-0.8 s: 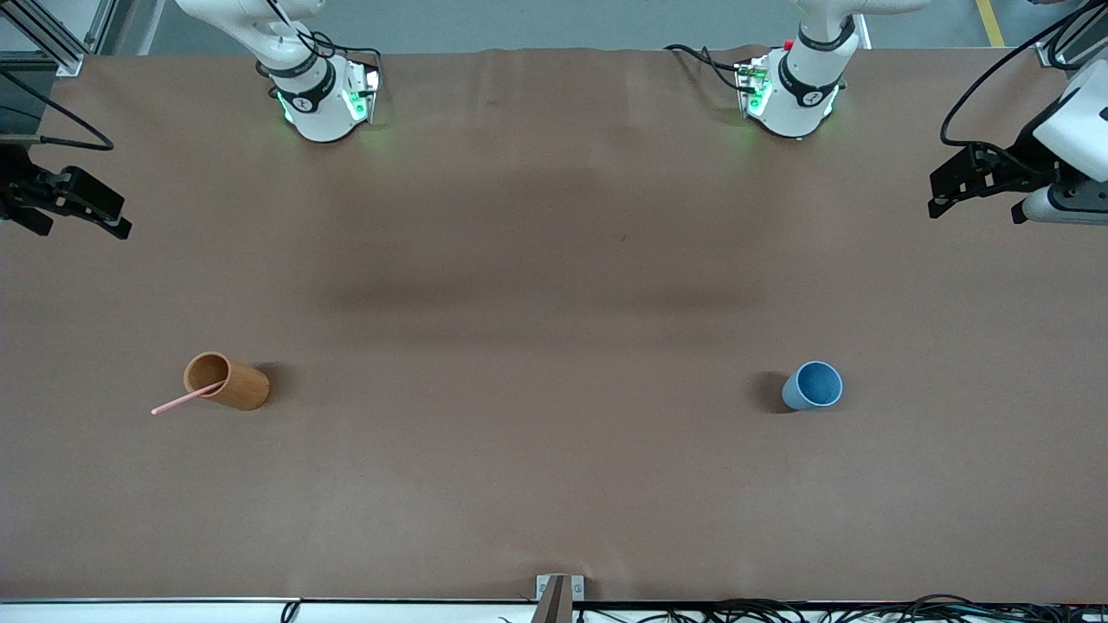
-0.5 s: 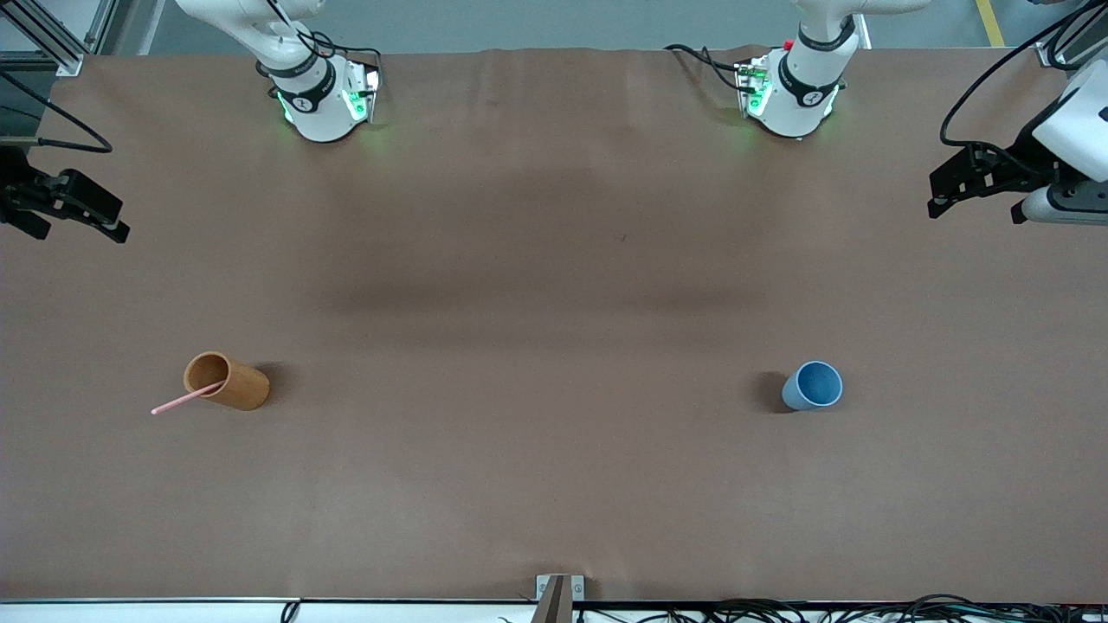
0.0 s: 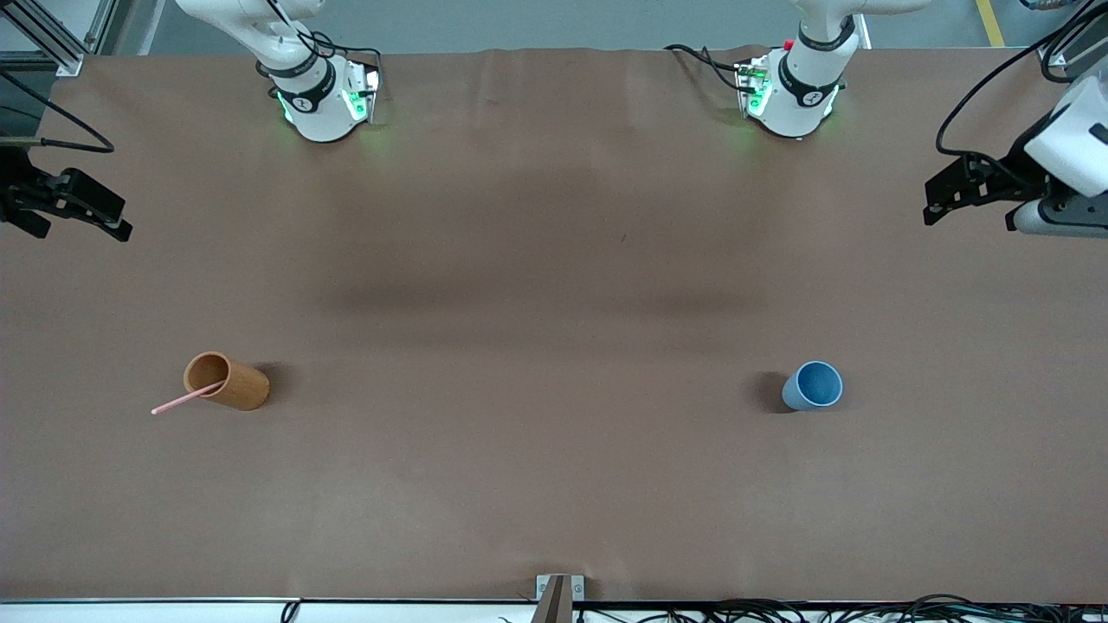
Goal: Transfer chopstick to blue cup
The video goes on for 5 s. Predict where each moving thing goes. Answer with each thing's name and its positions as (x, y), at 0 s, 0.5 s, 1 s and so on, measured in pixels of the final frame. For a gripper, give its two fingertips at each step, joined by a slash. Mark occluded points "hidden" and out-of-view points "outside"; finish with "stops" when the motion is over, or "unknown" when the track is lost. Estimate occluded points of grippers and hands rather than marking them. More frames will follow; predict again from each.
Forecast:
pink chopstick: (194, 395) (194, 395) (194, 395) (194, 395) (194, 395) (194, 395) (197, 393) (259, 371) (320, 349) (420, 323) (517, 311)
blue cup: (812, 386) (812, 386) (812, 386) (812, 386) (809, 386) (779, 382) (632, 336) (608, 336) (584, 337) (571, 337) (571, 337)
robot's left gripper: (928, 223)/(1002, 228) (879, 331)/(940, 334) (826, 374)/(877, 375) (815, 383)/(852, 384) (827, 387)/(829, 387) (795, 382)/(798, 382) (642, 328)/(645, 327) (581, 315)/(583, 314) (583, 328)/(585, 327) (576, 340)/(599, 329) (662, 328)/(718, 312)
robot's right gripper: (51, 231)/(126, 234) (55, 265)/(128, 269) (51, 375)/(116, 384) (123, 415)/(164, 424) (133, 412)/(163, 419) (151, 406)/(171, 411) (152, 412)/(158, 414) (91, 391)/(98, 392) (212, 369)/(218, 369) (392, 319)/(398, 318) (496, 329)/(502, 327)

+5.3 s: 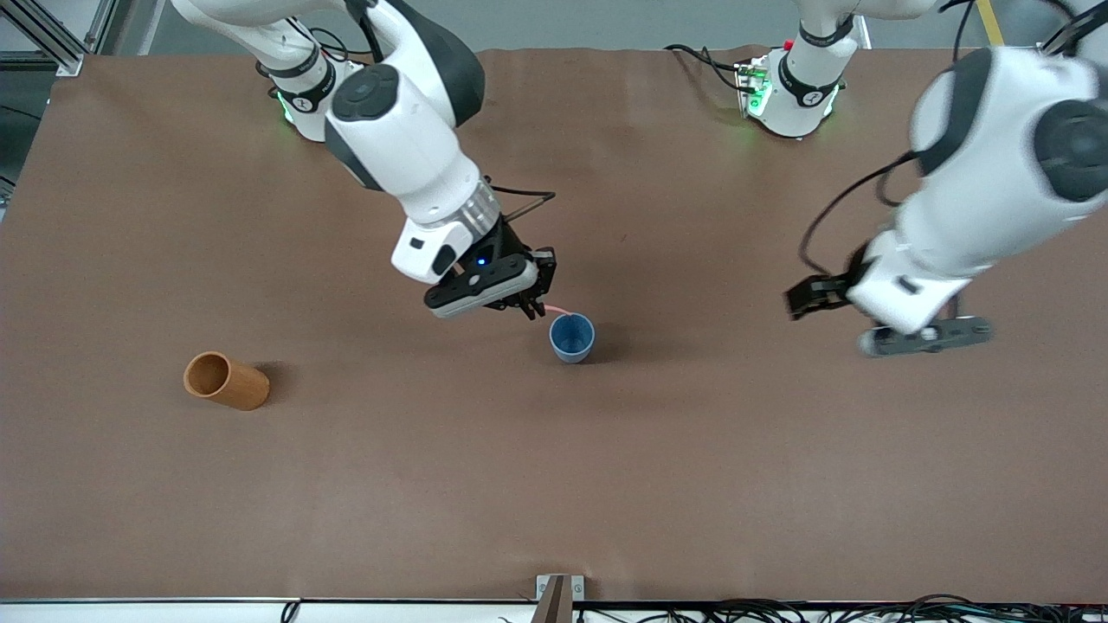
pink chopstick: (557, 311) (556, 321) (558, 326) (561, 345) (563, 349) stops
robot's left gripper: (796, 313)/(858, 306) (930, 253)/(1001, 260) (903, 227)/(975, 238) (916, 233)/(990, 241) (915, 237)/(989, 245) (919, 239)/(993, 248) (915, 242)/(989, 248) (898, 242)/(972, 248) stops
robot's right gripper: (534, 313)/(540, 311) (541, 322)/(547, 319) (546, 324)/(551, 322) (551, 349)/(558, 345) (534, 351)/(580, 333) (381, 361)/(448, 354) (206, 305)/(277, 311) (88, 197)/(165, 201) (59, 196)/(134, 202) (38, 217)/(114, 224) (27, 218)/(104, 224)

